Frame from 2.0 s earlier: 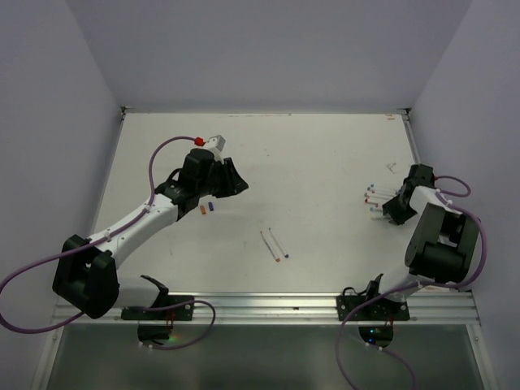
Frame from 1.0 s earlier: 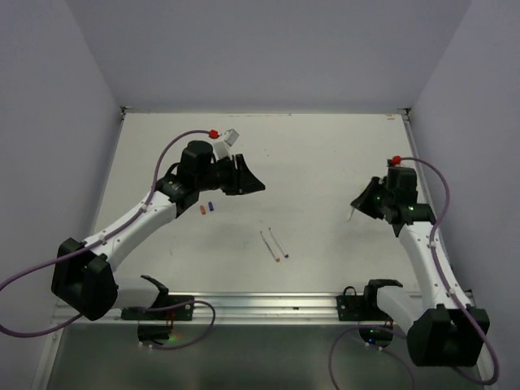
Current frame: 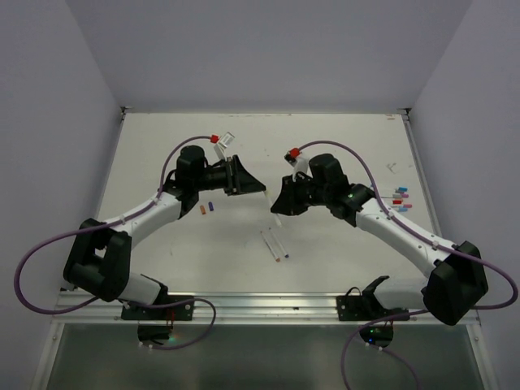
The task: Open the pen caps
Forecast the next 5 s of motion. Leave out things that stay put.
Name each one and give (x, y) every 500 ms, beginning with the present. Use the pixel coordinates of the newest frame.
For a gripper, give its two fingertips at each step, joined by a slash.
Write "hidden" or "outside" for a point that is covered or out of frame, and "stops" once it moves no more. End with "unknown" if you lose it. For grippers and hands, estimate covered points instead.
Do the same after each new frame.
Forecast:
white pen with yellow tip: (273, 208) (266, 209) (266, 208) (265, 206) (265, 207) (277, 218) (284, 228) (282, 235) (280, 242) stops
yellow pen cap: (266, 193) (259, 193) (260, 192) (261, 191) hidden hidden hidden hidden hidden hidden (222, 200)
robot's left gripper: (261, 188)/(265, 187) (261, 188)/(265, 186) (262, 188)/(263, 188) (263, 186)/(264, 186) (254, 176)/(255, 175) (243, 182)/(244, 182) (238, 197)/(239, 197) (228, 204)/(228, 204) (218, 202)/(221, 201) (216, 203)/(222, 202) (220, 182)/(227, 181)
robot's right gripper: (272, 209)/(274, 208) (265, 209)/(267, 208) (264, 206)/(265, 205) (259, 206)/(262, 205) (260, 207)/(262, 206) (289, 217)/(291, 216) (283, 231)/(285, 230) (284, 236)/(286, 236) (280, 238)/(282, 237) (276, 241)/(280, 239) (273, 246)/(278, 243)

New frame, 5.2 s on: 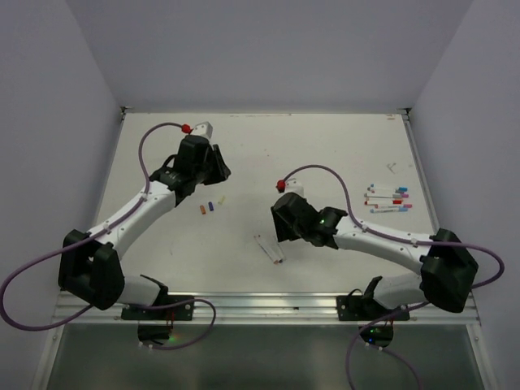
white pen with light blue tip: (389, 210) (389, 210) (389, 210) (389, 210) (392, 212) (392, 219) (373, 213) (301, 216) (272, 229) (271, 228) (265, 222)
light blue pen cap: (403, 210) hidden hidden hidden hidden hidden hidden (275, 201) (263, 215) (262, 215) (256, 209)
robot's left gripper: (222, 173)/(229, 172) (238, 180)/(251, 180) (240, 179)/(256, 182) (241, 180)/(257, 183) (241, 180)/(257, 184) (241, 183)/(257, 186) (245, 192)/(258, 193) (242, 196)/(255, 195) (235, 190)/(247, 188) (243, 200)/(253, 199) (250, 201)/(258, 200)
robot's right gripper: (279, 229)/(295, 225) (370, 197)/(381, 205) (383, 206)/(394, 215) (384, 205)/(394, 214) (385, 209)/(391, 215) (386, 221)/(388, 223) (364, 209)/(367, 210) (288, 215)/(290, 215) (273, 233)/(274, 232) (273, 232)/(274, 230) (263, 223)/(265, 222)

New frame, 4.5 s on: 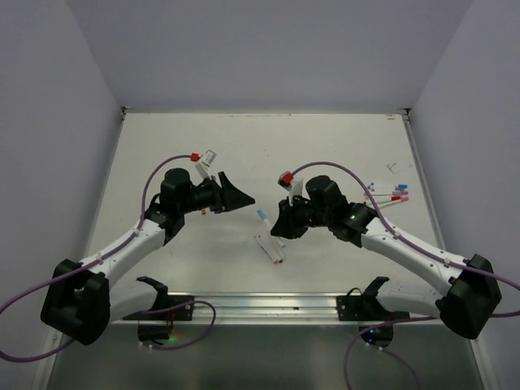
white pen with light blue tip: (271, 228) (265, 222) (262, 220) (262, 220) (262, 219) (275, 219) (284, 229) (283, 238) (281, 242) stops
light blue pen cap: (262, 214) (256, 208) (254, 206) (256, 205) (257, 204) (252, 195) (247, 202) (244, 208) (243, 211) (240, 208) hidden
robot's left gripper: (244, 201)/(254, 200) (251, 201)/(259, 199) (256, 200)/(260, 199) (259, 199)/(259, 199) (260, 199)/(260, 199) (253, 185)/(253, 185) (248, 200)/(248, 200) (245, 206)/(246, 206) (244, 208)/(244, 208) (241, 203)/(242, 203) (233, 201)/(234, 201)
robot's right gripper: (272, 231)/(273, 230) (263, 223)/(265, 222) (261, 221)/(263, 220) (260, 221)/(263, 219) (256, 220)/(257, 219) (273, 216)/(275, 215) (282, 227)/(284, 226) (280, 240)/(282, 238) (276, 242)/(280, 240) (275, 239)/(285, 234) (294, 207)/(309, 204)

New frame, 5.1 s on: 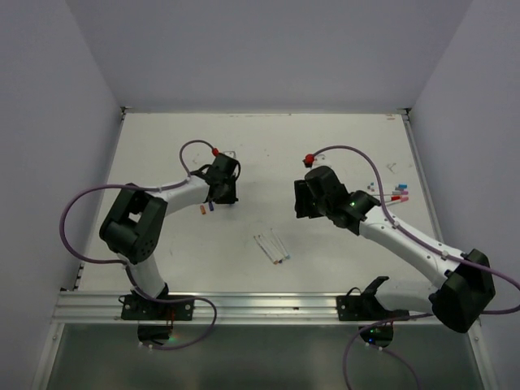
white pen with pink tip: (392, 203) (392, 203) (392, 203) (392, 203) (392, 203) (392, 203) (391, 202) (389, 200) (304, 198) (271, 214) (267, 211)
pink pen cap: (405, 199) (405, 199) (405, 199) hidden hidden hidden hidden hidden (300, 183) (262, 200) (260, 198)
robot's left gripper: (231, 200)/(233, 200) (225, 200)/(231, 200) (241, 170)/(249, 170) (252, 187)/(259, 189) (251, 192)/(258, 195) (252, 193)/(258, 196) (252, 193)/(258, 196) (255, 197)/(262, 199) (263, 194)/(269, 193) (259, 194)/(265, 192) (260, 196)/(264, 194)
robot's right gripper: (296, 207)/(311, 205) (306, 209)/(322, 207) (340, 203)/(354, 209) (374, 200)/(385, 209) (389, 201)/(399, 210) (385, 203)/(394, 211) (391, 208)/(391, 208) (384, 198)/(385, 198) (286, 213)/(287, 213) (272, 216)/(273, 216) (266, 213)/(267, 213)

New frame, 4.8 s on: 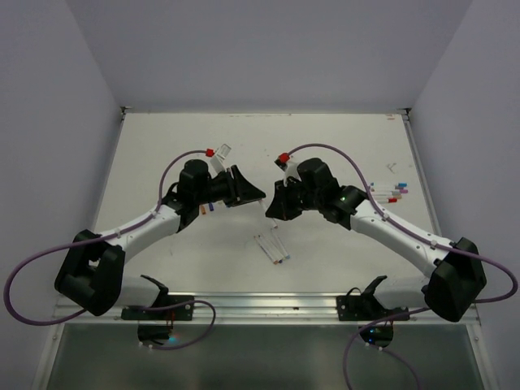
white pen with pink tip: (267, 211) (265, 211) (263, 211) (267, 215) (282, 223) (288, 230) (285, 237) stops
pink pen cap: (260, 198) hidden hidden hidden hidden hidden hidden hidden hidden (237, 201) hidden
robot's left gripper: (259, 196)/(264, 194) (261, 194)/(262, 193) (261, 195)/(261, 195) (259, 192)/(259, 192) (249, 197)/(249, 197) (248, 204)/(248, 204) (242, 205)/(243, 205) (239, 205)/(240, 205) (232, 202)/(240, 202) (241, 185)/(251, 185) (250, 180)/(259, 182)
robot's right gripper: (268, 213)/(268, 213) (265, 213)/(266, 213) (257, 212)/(261, 210) (256, 210)/(258, 209) (281, 219)/(284, 218) (285, 229)/(288, 228) (283, 236)/(286, 234) (277, 237)/(286, 233) (296, 206)/(316, 203) (339, 195)/(359, 200) (366, 200)/(381, 209)

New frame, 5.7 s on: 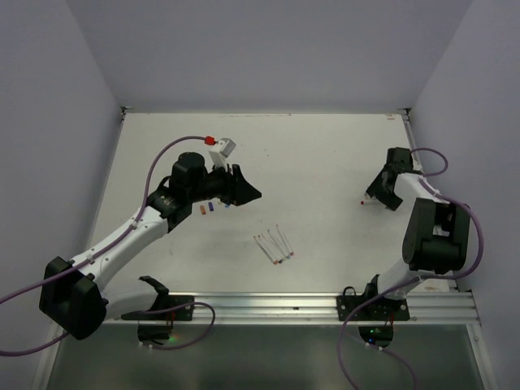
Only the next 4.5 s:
white pen with red cap: (379, 202) (380, 201) (382, 206) (364, 194) (290, 204) (274, 209) (270, 211) (267, 210) stops
robot's left gripper: (252, 191)/(261, 194) (252, 192)/(260, 195) (252, 192)/(260, 195) (255, 194)/(263, 196) (261, 192)/(268, 192) (260, 192)/(267, 191) (263, 191)/(266, 190) (264, 189)/(265, 189) (265, 188)/(266, 187) (261, 183)/(261, 183)
robot's right gripper: (373, 197)/(386, 206) (371, 199)/(383, 207) (380, 206)/(382, 208) (375, 198)/(377, 200) (286, 206)/(288, 205) (272, 209)/(274, 208) (268, 211)/(270, 210) (265, 210)/(267, 209) stops

